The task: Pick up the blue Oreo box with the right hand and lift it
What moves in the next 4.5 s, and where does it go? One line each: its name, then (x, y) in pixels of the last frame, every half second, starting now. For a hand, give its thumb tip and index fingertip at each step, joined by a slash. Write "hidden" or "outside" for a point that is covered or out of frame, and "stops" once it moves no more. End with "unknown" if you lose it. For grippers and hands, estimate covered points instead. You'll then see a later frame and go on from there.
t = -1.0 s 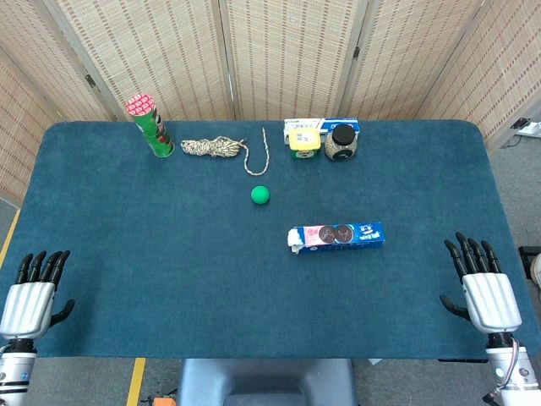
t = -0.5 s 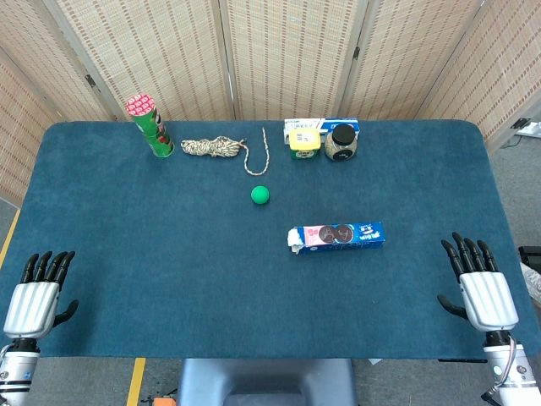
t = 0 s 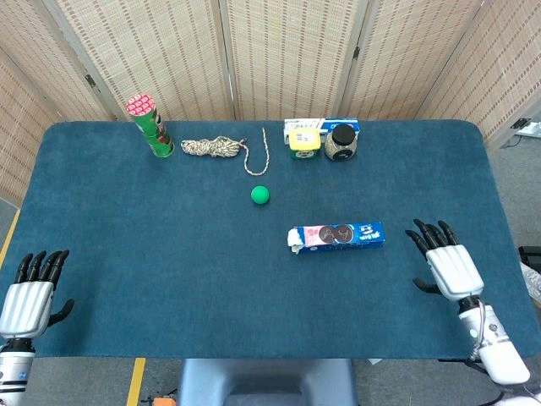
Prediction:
blue Oreo box: (336, 237) (336, 237) (336, 237) (336, 236) (340, 232) (354, 224) (374, 212) (355, 217) (313, 241) (309, 267)
right robot hand: (414, 280)/(407, 232) (391, 250)/(382, 214) (381, 251)/(374, 218) (378, 246)/(371, 217) (381, 239)/(374, 210) (392, 232)/(381, 199) (406, 229)/(396, 192) (390, 238)/(386, 203) (354, 257)/(355, 222) (358, 269)/(354, 219)

